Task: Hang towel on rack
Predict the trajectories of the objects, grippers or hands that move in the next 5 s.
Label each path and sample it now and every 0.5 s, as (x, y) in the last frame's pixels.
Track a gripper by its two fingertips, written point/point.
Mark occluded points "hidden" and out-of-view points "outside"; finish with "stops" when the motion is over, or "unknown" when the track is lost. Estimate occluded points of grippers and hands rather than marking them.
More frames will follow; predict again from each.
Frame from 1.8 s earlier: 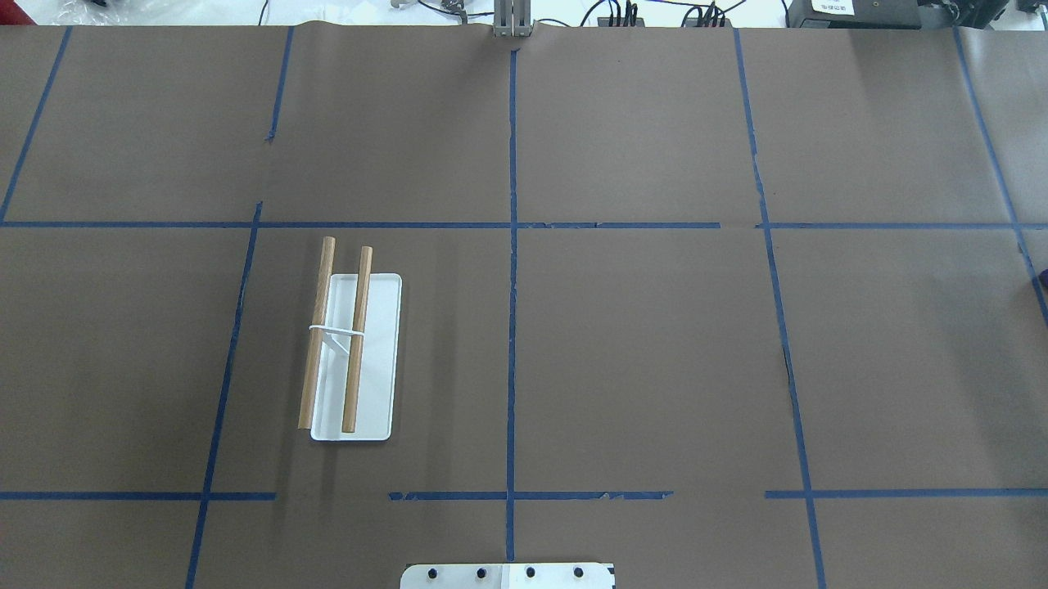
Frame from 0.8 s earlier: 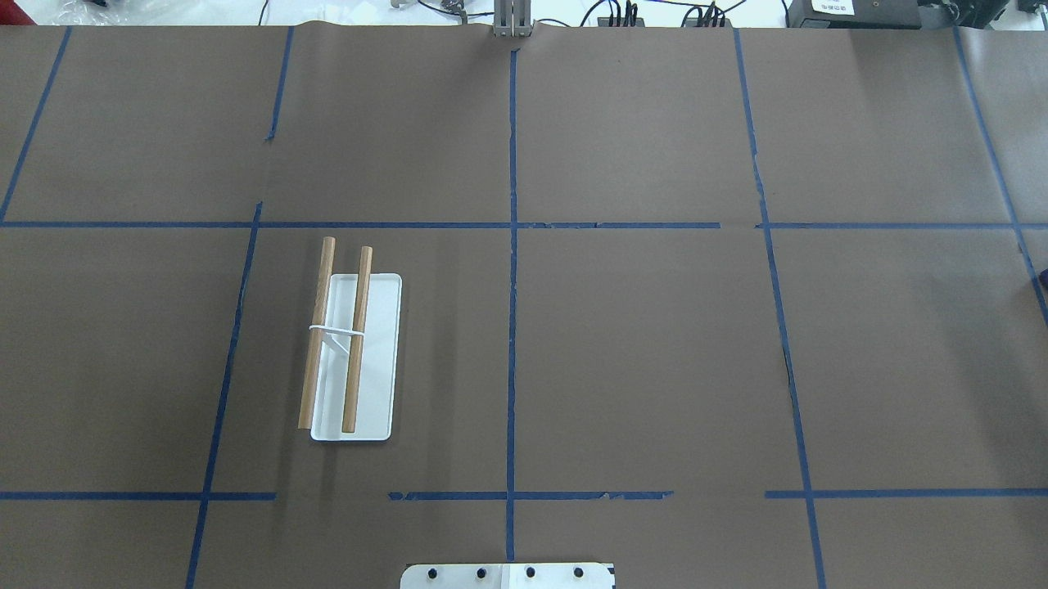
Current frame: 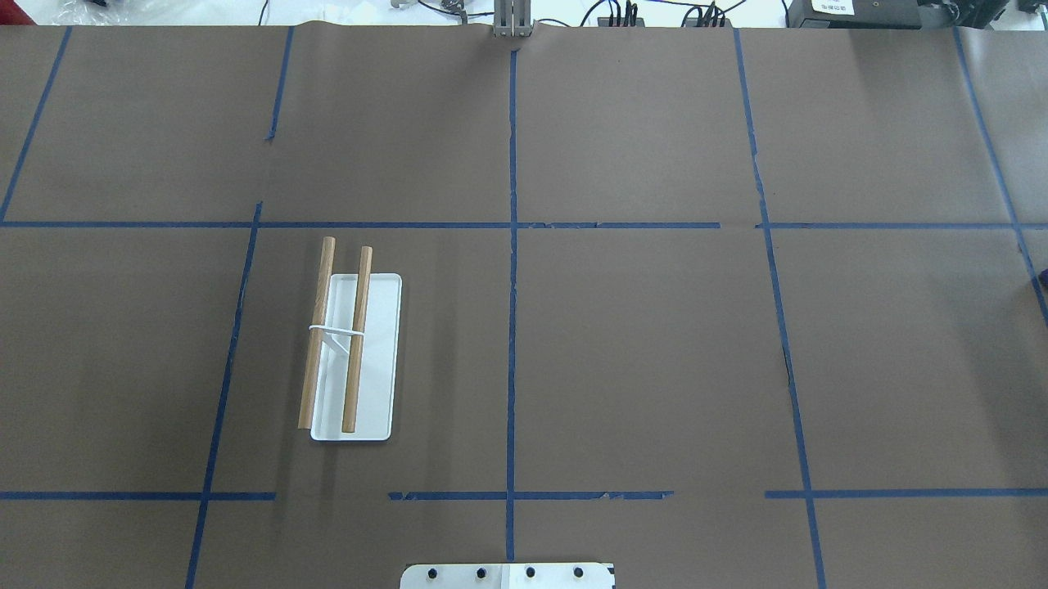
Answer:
purple towel: (1045, 280) (1045, 280) (1045, 280) (1045, 280) (1045, 280) (1045, 280) (1022, 268) (871, 266) (638, 274) (542, 304) (521, 297)
robot's left gripper: outside outside outside outside outside outside outside outside outside/(4, 158) (163, 184)/(214, 157) (356, 250)/(410, 192)
robot's right gripper: outside outside outside outside outside outside outside (1000, 184)/(1000, 184) (680, 206)/(680, 206) (525, 216)/(525, 216) (480, 175)/(481, 175)

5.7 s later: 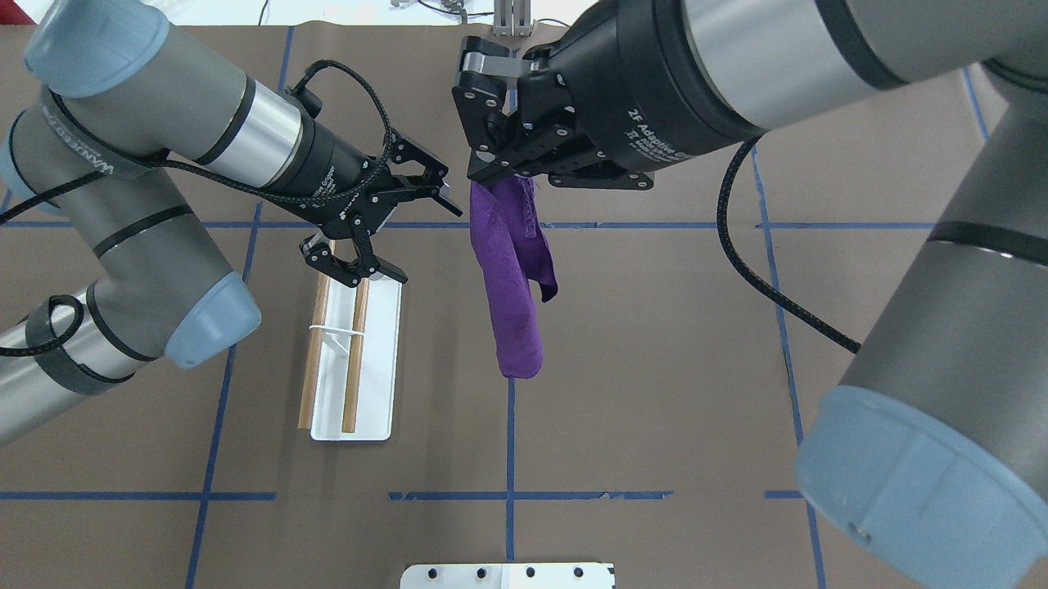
purple towel: (513, 272) (510, 274) (507, 273) (504, 268) (501, 264) (491, 273) (446, 297) (405, 321) (326, 299) (309, 297) (319, 298)
robot's left gripper: (407, 277)/(458, 216) (419, 280)/(465, 225) (448, 290)/(482, 250) (461, 292)/(485, 265) (476, 286)/(481, 281) (479, 272)/(481, 270) (456, 264)/(457, 263) (376, 269)/(377, 268) (227, 266)/(228, 265) (205, 271)/(206, 270) (201, 274)/(222, 257)
robot's right gripper: (478, 168)/(478, 169) (479, 169)/(479, 170) (468, 162)/(468, 162) (467, 152)/(467, 152) (467, 150)/(468, 150) (504, 178)/(520, 185) (587, 227)/(666, 247) (655, 214)/(735, 226) (660, 212)/(738, 223) (662, 208)/(740, 220) (666, 203)/(743, 216)

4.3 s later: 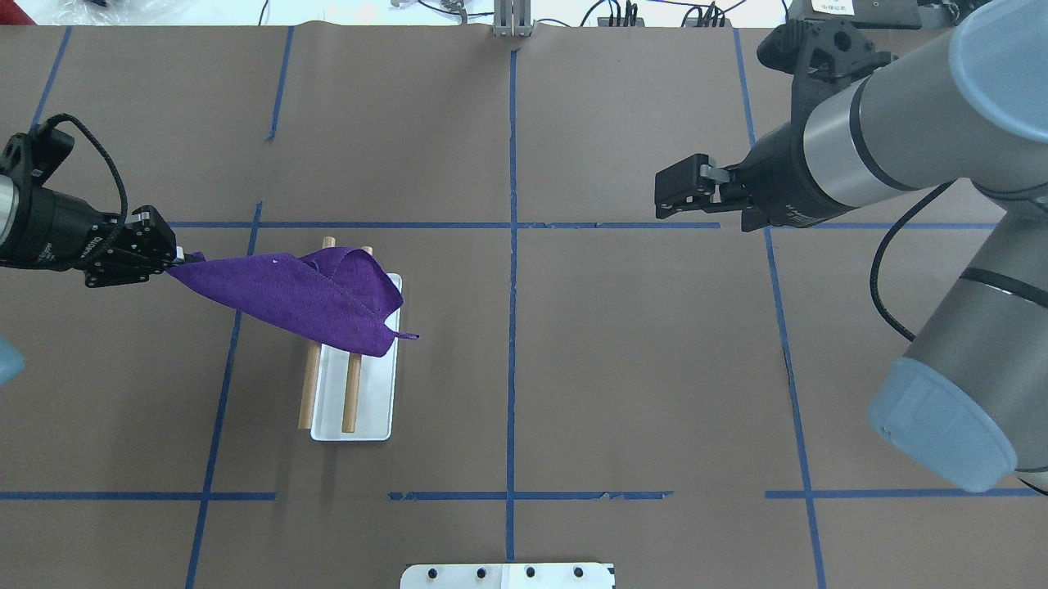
purple towel: (306, 296) (315, 298) (325, 298) (335, 299) (345, 299) stops
robot's left gripper: (203, 271)/(205, 270) (210, 268)/(213, 267) (186, 277)/(226, 244) (143, 229)/(185, 201) (21, 168)/(68, 175) outside outside outside outside outside outside
robot's right gripper: (661, 209)/(739, 221) (664, 205)/(742, 217) (670, 200)/(748, 213) (756, 161)/(832, 175) (920, 154)/(997, 151) outside outside outside outside stops

